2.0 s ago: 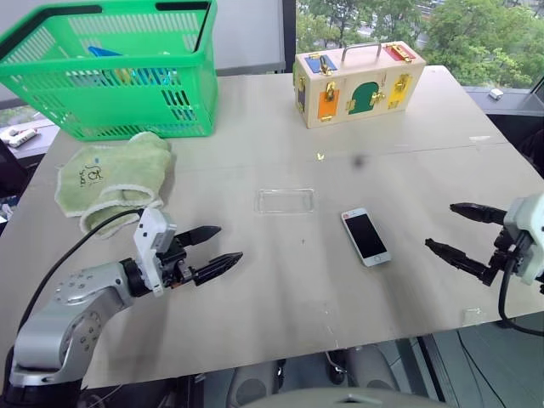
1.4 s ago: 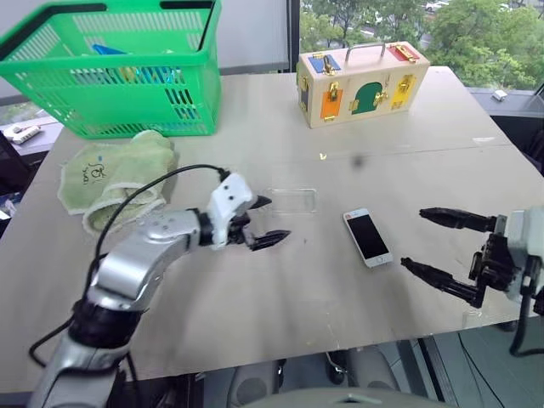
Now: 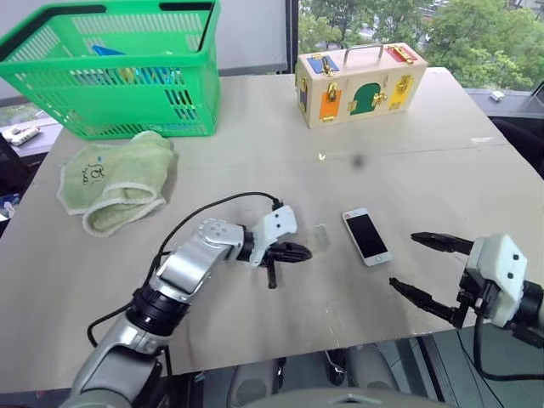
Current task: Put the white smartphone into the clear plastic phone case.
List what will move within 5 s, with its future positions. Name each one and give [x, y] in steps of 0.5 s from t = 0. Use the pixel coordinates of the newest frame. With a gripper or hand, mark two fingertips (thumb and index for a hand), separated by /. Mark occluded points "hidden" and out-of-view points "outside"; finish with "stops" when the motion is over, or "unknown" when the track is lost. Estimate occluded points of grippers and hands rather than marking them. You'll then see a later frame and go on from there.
white smartphone: [366, 237] [366, 237] [366, 237] [364, 238] [365, 236] [355, 231] [328, 228] [321, 225] [314, 222] stops
left gripper: [310, 252]/[313, 256] [309, 234]/[318, 269] [276, 218]/[283, 255] [264, 216]/[273, 251] [255, 213]/[265, 249] [247, 221]/[259, 255] [241, 227]/[255, 258] [238, 232]/[253, 262] [235, 236]/[251, 266] [239, 223]/[255, 252] [239, 237]/[241, 240]
right gripper: [411, 236]/[389, 280] [401, 224]/[373, 254] [372, 229]/[348, 242] [369, 230]/[346, 243] [371, 228]/[349, 243] [357, 218]/[342, 244] [324, 210]/[319, 244] [317, 211]/[310, 238] [309, 212]/[302, 233] [310, 171]/[303, 197] [315, 184]/[314, 188]
human hand: outside [541, 111]/[534, 118] [521, 115]/[515, 121] [522, 119]/[515, 126] [524, 125]/[516, 133] [530, 126]/[523, 134] [522, 123]/[517, 129] [520, 125]/[514, 130] [517, 127]/[510, 131] [513, 119]/[507, 126] [523, 116]/[516, 126]

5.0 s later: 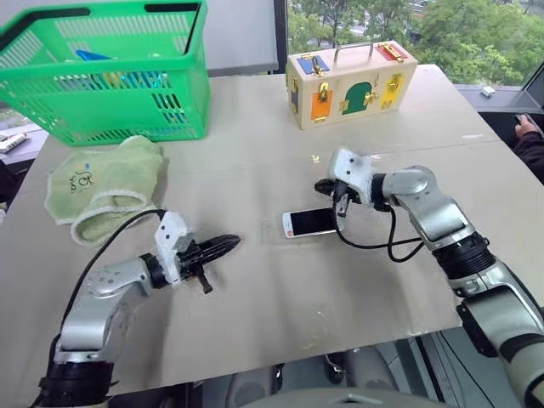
left gripper: [239, 237]/[241, 240] [245, 239]/[246, 241] [252, 241]/[254, 243] [256, 241]/[258, 244] [261, 244]/[262, 247] [266, 248]/[268, 251] [266, 248]/[268, 251] [267, 248]/[269, 251] [267, 248]/[269, 250] [268, 247]/[269, 250] [262, 241]/[264, 243]
right gripper: [315, 184]/[314, 188] [314, 190]/[313, 194] [303, 207]/[302, 210] [299, 189]/[298, 192] [341, 199]/[340, 202] [374, 206]/[373, 209] [364, 219]/[362, 223] [358, 221]/[356, 224] [354, 223]/[353, 226] [350, 224]/[349, 227] [344, 226]/[343, 229]
human hand: [523, 116]/[516, 126] [530, 126]/[521, 134] [541, 133]/[536, 138] outside outside outside outside outside outside outside outside

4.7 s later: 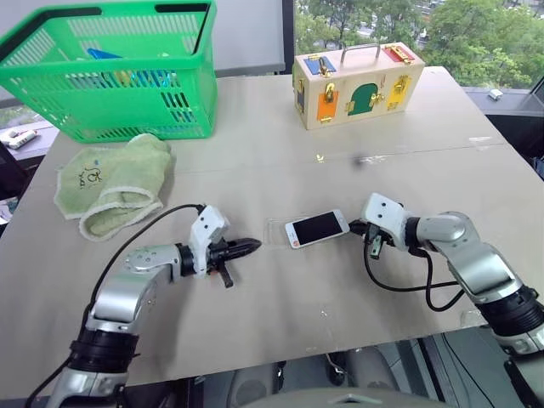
left gripper: [260, 241]/[262, 244] [264, 240]/[266, 243] [268, 239]/[270, 242] stops
right gripper: [348, 224]/[348, 228] [341, 227]/[340, 230] [334, 229]/[333, 232] [313, 247]/[312, 250] [309, 252]/[308, 255] [311, 244]/[310, 247] [309, 234]/[308, 238] [296, 222]/[296, 226] [292, 228]/[291, 231] [291, 227]/[290, 230] [307, 215]/[306, 219]

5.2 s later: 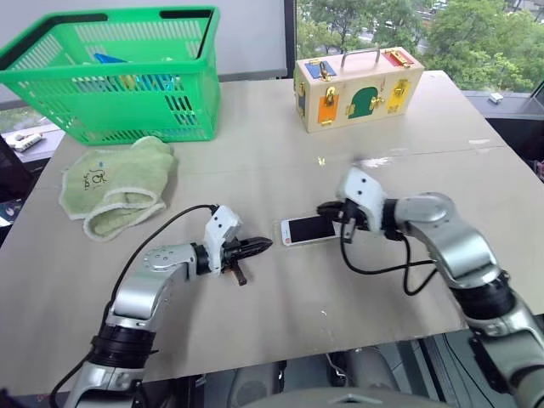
white smartphone: [311, 229] [312, 228] [303, 229] [301, 229] stops
left gripper: [272, 241]/[274, 243] [273, 239]/[275, 241] [272, 239]/[273, 241] [267, 235]/[269, 237] [262, 220]/[264, 223] [290, 229]/[291, 232] [292, 231]/[294, 234] [290, 233]/[292, 237] [291, 235]/[292, 239] [289, 231]/[290, 235] [264, 215]/[281, 232]
right gripper: [318, 207]/[317, 211] [347, 221]/[346, 224] [333, 222]/[332, 225] [335, 221]/[334, 224] [344, 214]/[343, 217] [323, 220]/[322, 223] [319, 222]/[318, 226] [320, 230]/[319, 233] [322, 235]/[321, 239] [320, 234]/[319, 238] [372, 212]/[354, 237]

